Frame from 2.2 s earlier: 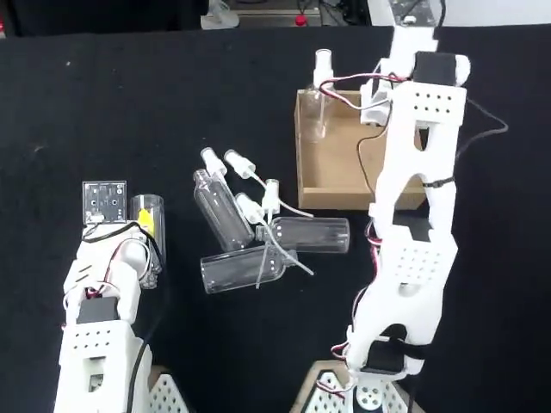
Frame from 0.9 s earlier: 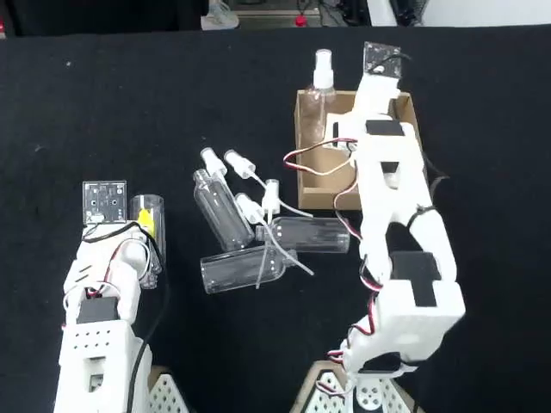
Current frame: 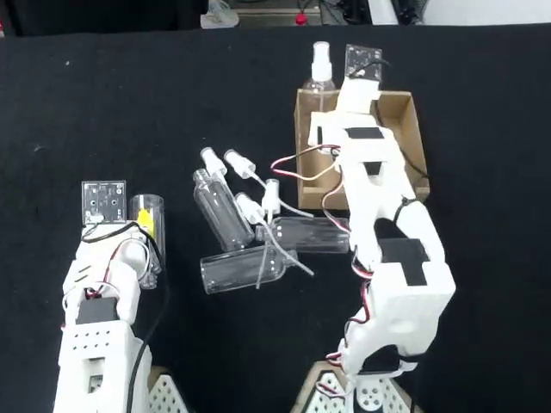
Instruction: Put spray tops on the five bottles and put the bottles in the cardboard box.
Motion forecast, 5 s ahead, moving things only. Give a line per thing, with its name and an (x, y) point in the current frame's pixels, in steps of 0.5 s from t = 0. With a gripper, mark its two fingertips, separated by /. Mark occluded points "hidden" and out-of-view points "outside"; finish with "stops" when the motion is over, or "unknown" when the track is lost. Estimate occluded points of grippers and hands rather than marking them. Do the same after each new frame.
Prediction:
clear uncapped bottle: (148, 238) (148, 238) (146, 238) (145, 238) (146, 238) (142, 236) (144, 234) (154, 225) (160, 216) (163, 218) (168, 219)
left gripper: (144, 211)/(141, 217) (144, 211)/(141, 217) (139, 211)/(137, 217) (103, 215)/(105, 219) (46, 222)/(53, 225) (15, 226)/(22, 229) (17, 225)/(23, 227) (24, 221)/(31, 224) (40, 213)/(47, 216) stops
right gripper: (331, 138)/(347, 139) (330, 145)/(346, 146) (329, 142)/(347, 142) (260, 170)/(281, 163) (159, 221)/(181, 211) (145, 246)/(168, 239) (153, 251)/(174, 240) (153, 239)/(176, 228) (149, 228)/(180, 214) (147, 229)/(180, 214) (153, 228)/(181, 211)

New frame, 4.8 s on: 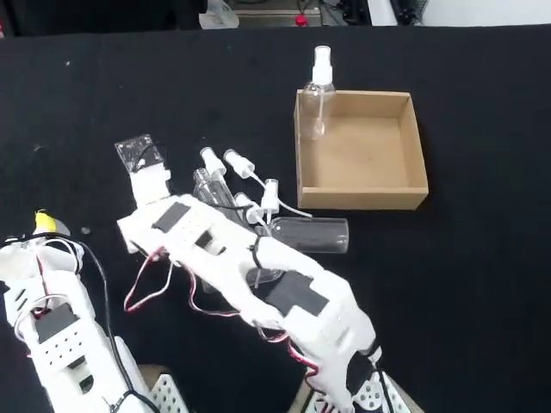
clear uncapped bottle: (164, 219) (172, 220) (225, 218) (297, 228) (389, 249) (438, 268) (457, 266) (460, 268) (456, 268) (438, 270) (422, 264)
right gripper: (149, 228)/(178, 212) (158, 228)/(186, 211) (211, 226)/(238, 206) (287, 241)/(308, 214) (383, 264)/(397, 234) (432, 283)/(447, 254) (455, 272)/(479, 242) (499, 247)/(524, 225) (510, 275)/(533, 254) (464, 284)/(485, 262) (423, 272)/(446, 254)

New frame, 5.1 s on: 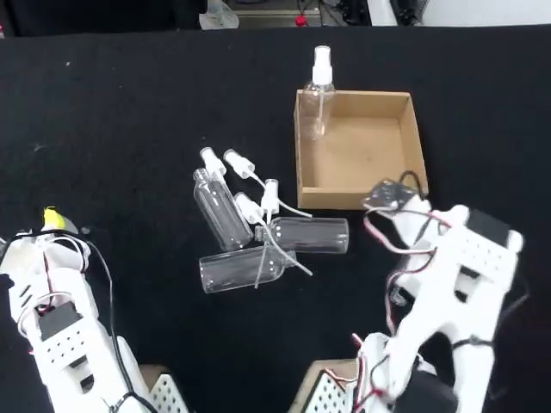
clear uncapped bottle: (418, 262) (426, 261) (460, 272) (461, 285) (466, 286) (465, 268) (462, 257) stops
right gripper: (415, 268)/(439, 251) (418, 274)/(443, 252) (458, 288)/(474, 260) (460, 302)/(467, 270) (456, 305)/(459, 272) (464, 282)/(480, 255) (477, 260)/(502, 244) (486, 250)/(513, 245) (477, 245)/(507, 240) (461, 248)/(492, 237) (458, 250)/(491, 239)

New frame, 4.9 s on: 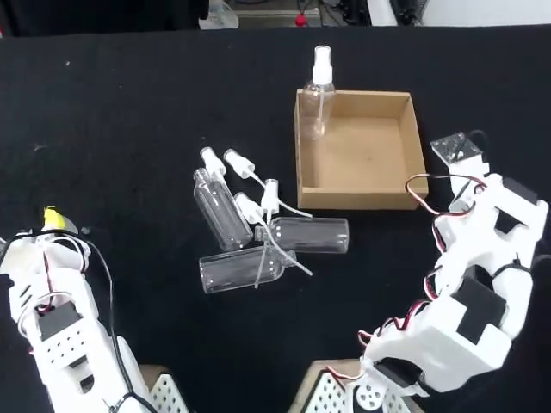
clear uncapped bottle: (463, 258) (464, 257) (466, 257) (469, 258) (471, 260) (474, 261) (504, 231) (503, 203) (506, 190) (505, 184) (497, 193)
right gripper: (459, 252)/(491, 238) (453, 243)/(490, 243) (449, 241)/(482, 248) (452, 245)/(485, 250) (455, 248)/(488, 253) (458, 252)/(491, 256) (488, 219)/(521, 223) (487, 195)/(520, 201) (489, 172)/(522, 183) (488, 164)/(521, 178) (479, 177)/(512, 193)

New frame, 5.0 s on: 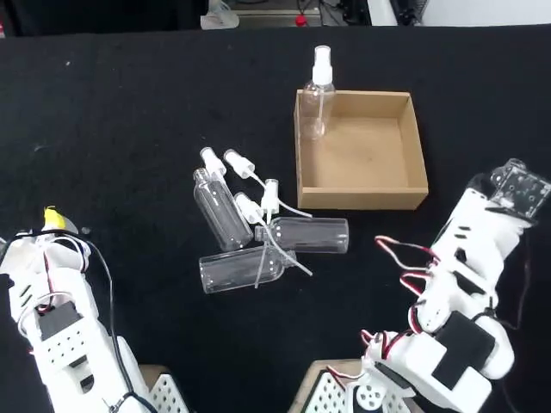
clear uncapped bottle: (497, 193) (494, 199) (492, 202) (487, 210) (485, 212) (485, 216) (484, 222) stops
right gripper: (479, 177)/(512, 193) (476, 182)/(510, 199) (474, 186)/(507, 202) (469, 192)/(502, 210) (466, 195)/(503, 214) (464, 200)/(513, 224) (461, 207)/(522, 234) (472, 200)/(536, 231) (488, 193)/(546, 231) (472, 207)/(537, 239) (469, 200)/(539, 227)

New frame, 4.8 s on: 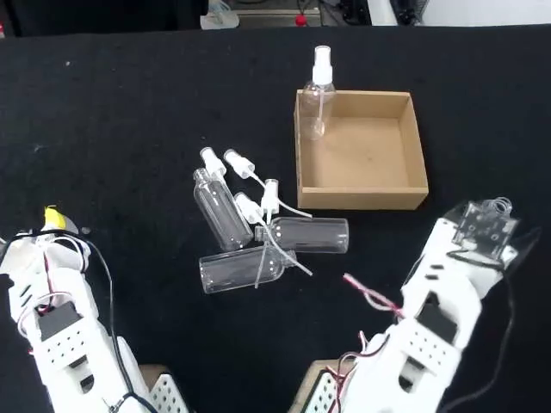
clear uncapped bottle: (483, 224) (483, 224) (483, 224) (483, 224) (483, 224) (483, 224) (483, 222) (487, 211) (473, 194) (401, 197) (315, 203)
left gripper: (48, 208)/(55, 213) (48, 208)/(55, 213) (48, 208)/(55, 213) (48, 208)/(55, 213) (48, 208)/(55, 213) (48, 208)/(55, 213) (48, 208)/(55, 213) (48, 208)/(55, 213) (48, 208)/(55, 213) (82, 209)/(84, 214) (123, 210)/(121, 215)
right gripper: (467, 203)/(540, 230) (472, 196)/(538, 223) (470, 197)/(536, 224) (468, 199)/(533, 224) (467, 198)/(531, 223) (467, 198)/(528, 221) (466, 197)/(515, 217) (466, 187)/(510, 204) (453, 177)/(497, 188) (381, 183)/(423, 180) (294, 192)/(335, 174)

